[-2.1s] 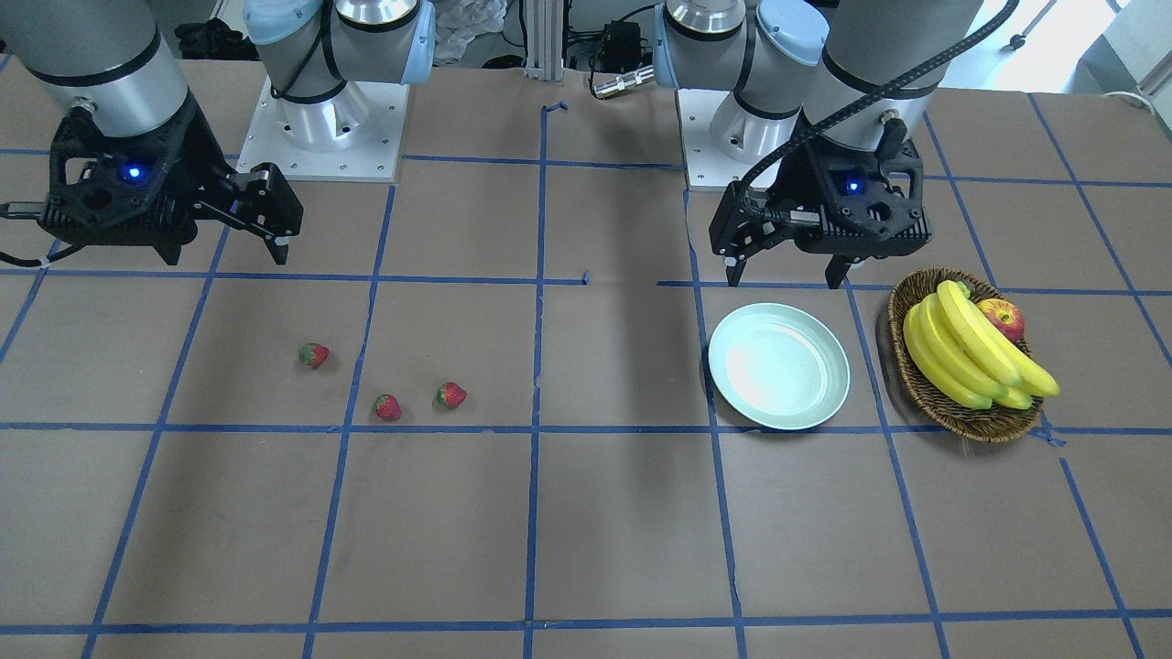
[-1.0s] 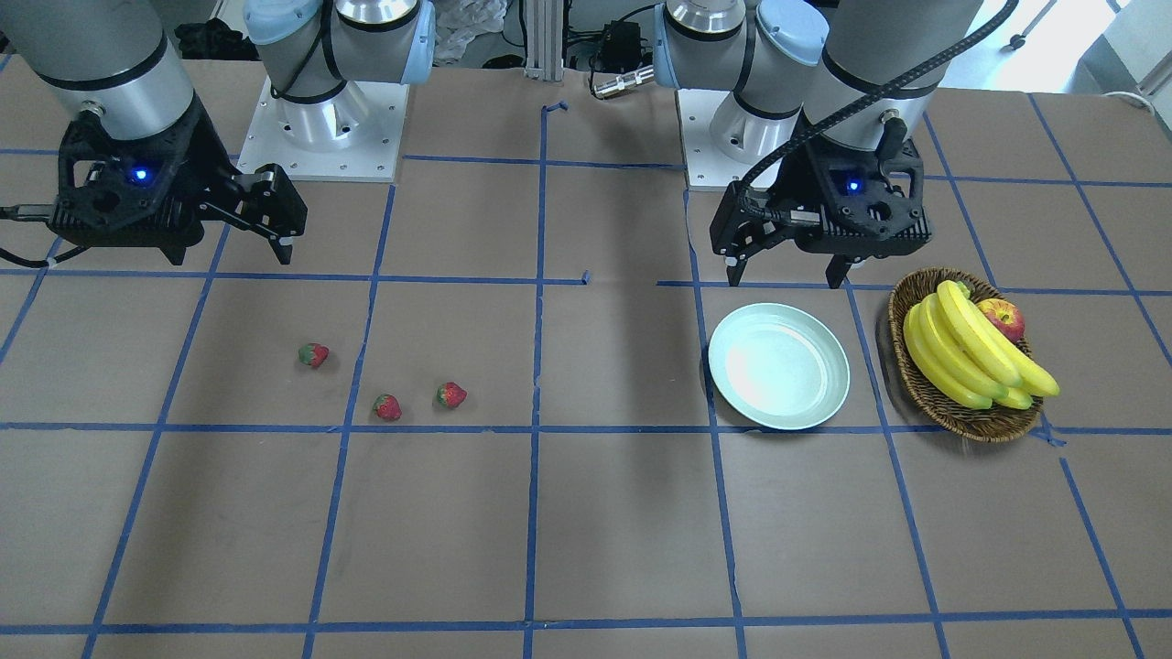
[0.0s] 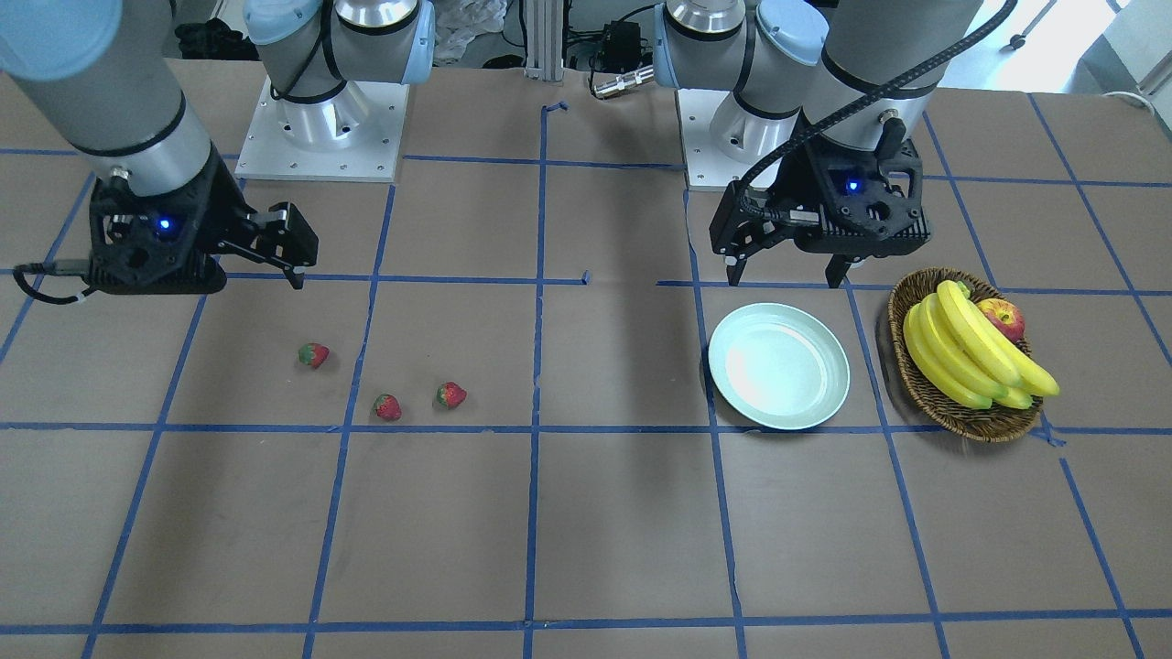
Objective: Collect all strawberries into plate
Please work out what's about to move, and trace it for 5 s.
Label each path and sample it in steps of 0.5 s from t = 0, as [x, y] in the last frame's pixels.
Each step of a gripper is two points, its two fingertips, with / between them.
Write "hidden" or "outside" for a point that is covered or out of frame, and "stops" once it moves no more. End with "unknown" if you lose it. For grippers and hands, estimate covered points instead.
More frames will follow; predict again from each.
red strawberry with green top: [313, 355] [313, 355] [315, 355] [317, 355] [352, 357] [429, 362] [506, 366] [529, 368] [550, 369] [560, 370] [560, 370]
robot's right gripper: [304, 294]/[214, 296] [333, 328]/[258, 329] [346, 347]/[279, 352] [338, 344]/[281, 349] [324, 347]/[298, 349] [349, 379]/[327, 379] [510, 355]/[492, 355] [566, 339]/[558, 339] [556, 339]/[520, 339] [483, 361]/[416, 359] [477, 385]/[415, 383]

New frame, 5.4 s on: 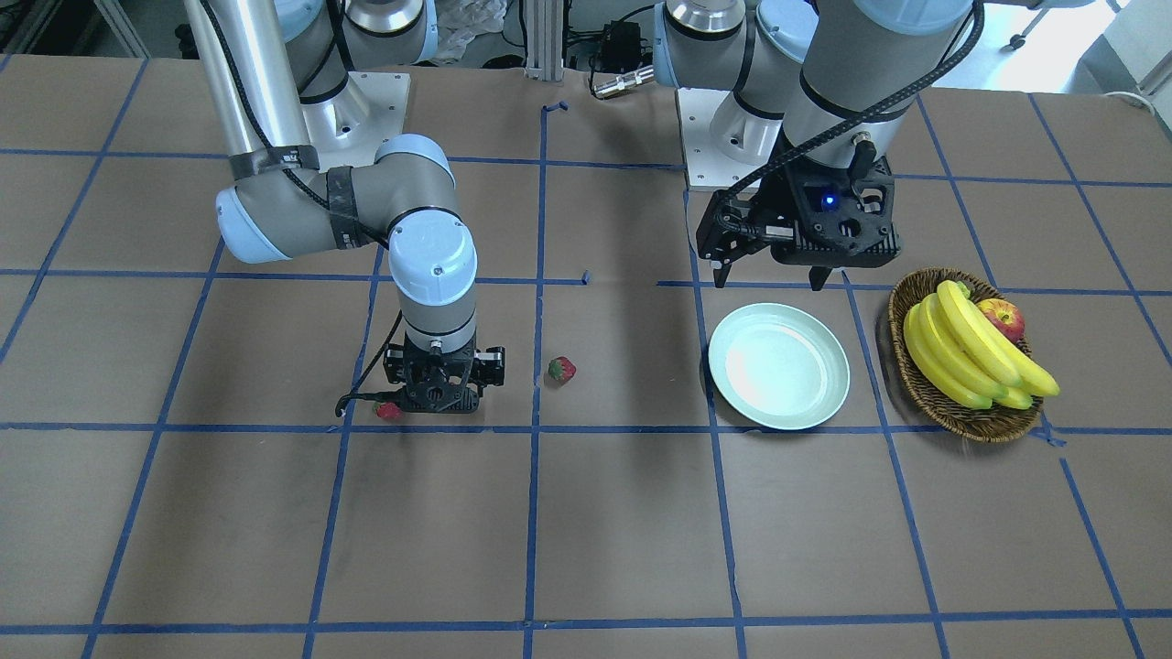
robot's right gripper: [477, 394]/[425, 393] [468, 399]/[443, 398] [547, 390]/[523, 387] [613, 360]/[589, 359] [629, 356]/[576, 354] [575, 374]/[508, 373] [439, 397]/[372, 398] [415, 395]/[361, 396] [414, 401]/[365, 402] [403, 411]/[378, 412] [450, 421]/[429, 420]

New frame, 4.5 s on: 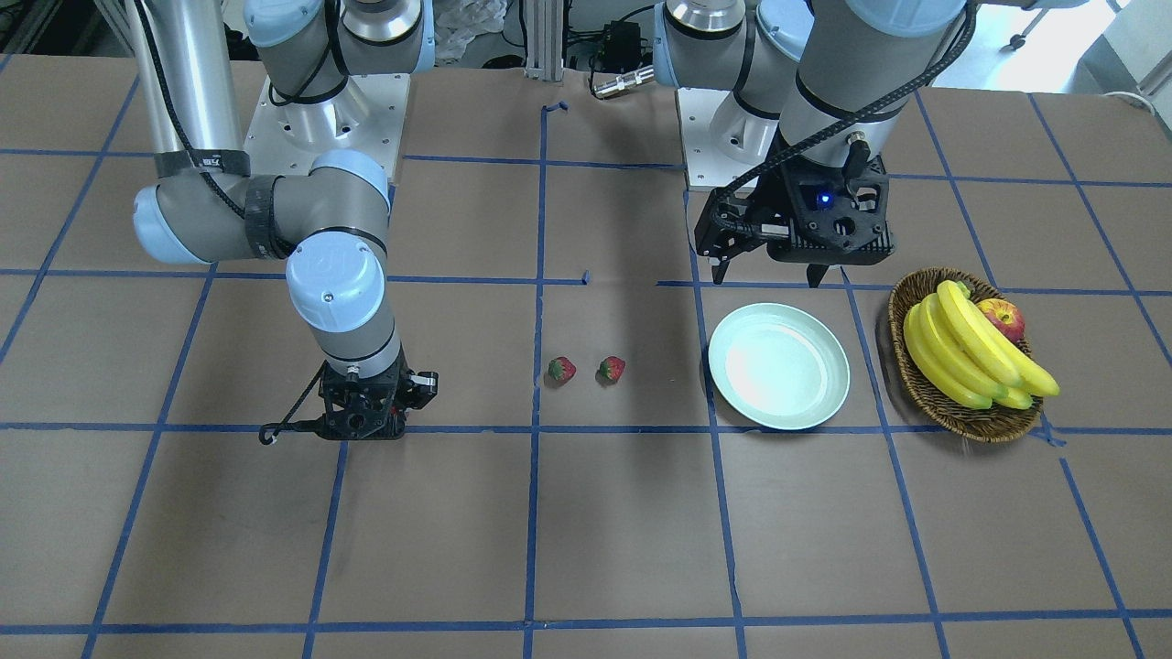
robot's left gripper: [807, 279]/[721, 277] [807, 279]/[721, 277] [808, 278]/[721, 276] [807, 278]/[721, 276] [808, 278]/[721, 276] [810, 277]/[723, 275] [809, 278]/[722, 276] [808, 279]/[722, 277] [807, 279]/[721, 277] [802, 287]/[717, 285] [739, 333]/[666, 329]
robot's right gripper: [403, 412]/[379, 412] [457, 421]/[436, 420] [612, 366]/[592, 365] [652, 352]/[633, 351] [671, 354]/[622, 355] [616, 389]/[549, 385] [459, 417]/[385, 406] [377, 400]/[298, 396] [346, 317]/[258, 318] [317, 254]/[221, 255] [310, 242]/[213, 242]

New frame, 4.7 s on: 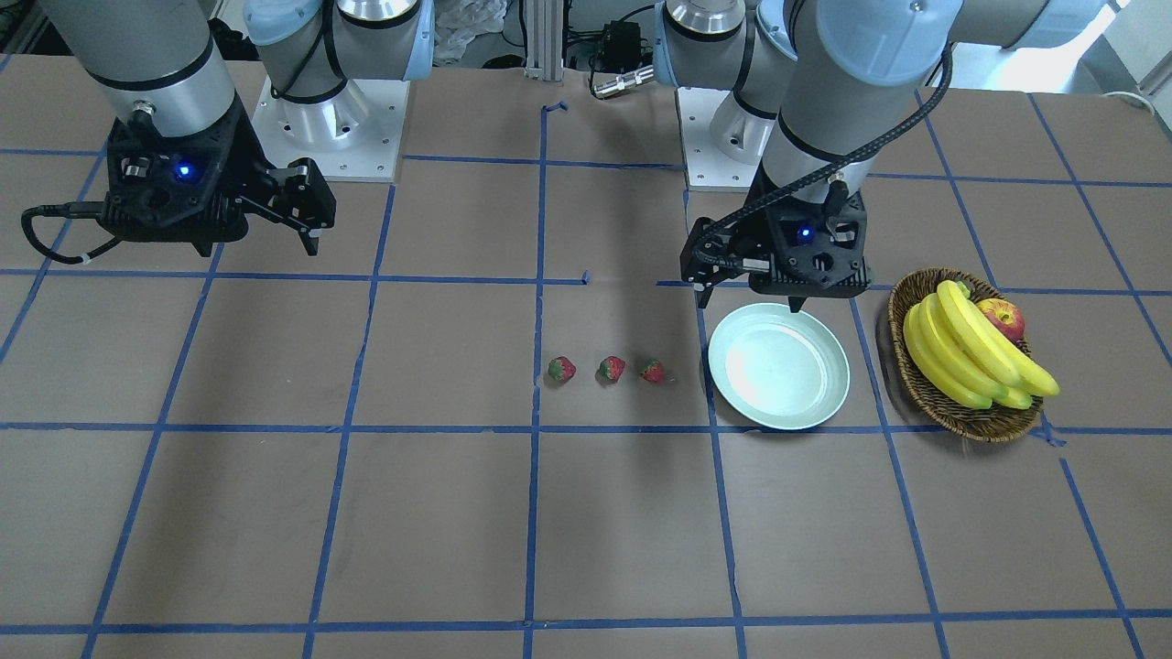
red strawberry with green top: [652, 372] [652, 372] [652, 372] hidden hidden hidden hidden [738, 377] stops
robot's left gripper: [788, 302]/[705, 300] [724, 340]/[654, 336] [707, 356]/[644, 352] [697, 365]/[637, 361] [686, 371]/[644, 369] [684, 375]/[660, 375] [748, 342]/[723, 342] [756, 350]/[722, 350] [691, 361]/[625, 363] [645, 371]/[589, 373] [636, 377]/[613, 378]

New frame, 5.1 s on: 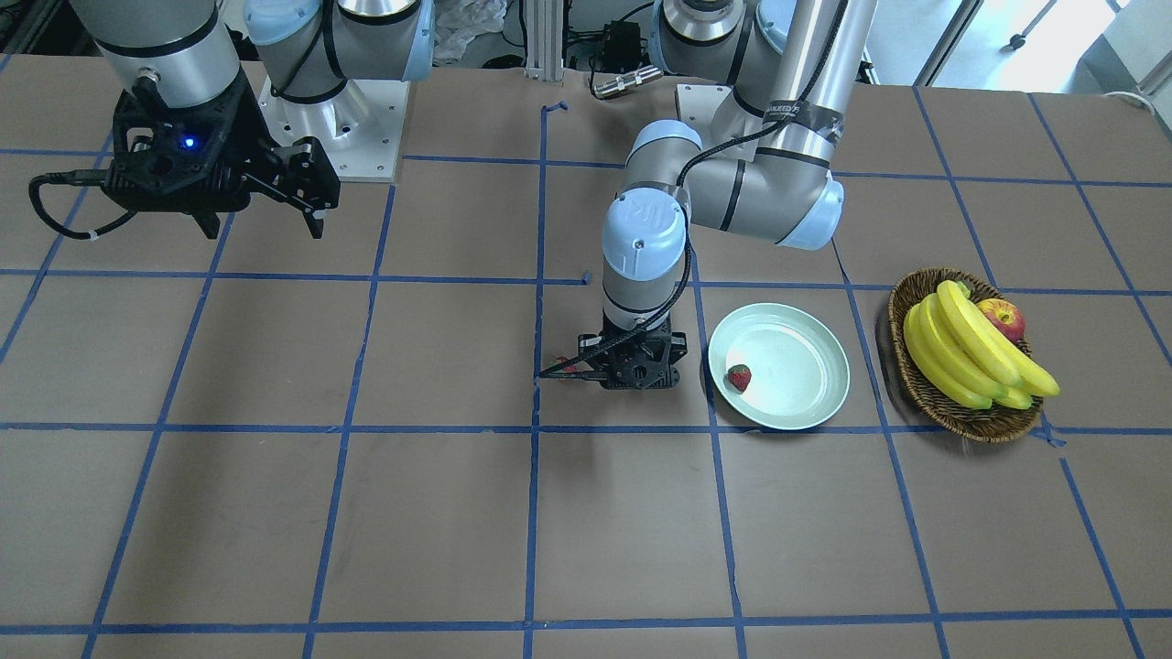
robot's left gripper: [642, 377]/[620, 378] [745, 382]/[721, 383] [788, 374]/[761, 373] [738, 374]/[673, 376] [619, 367]/[555, 372] [597, 370]/[543, 374] [592, 377]/[567, 378] [726, 386]/[700, 387] [823, 369]/[797, 371] [805, 357]/[742, 355] [789, 297]/[708, 287]

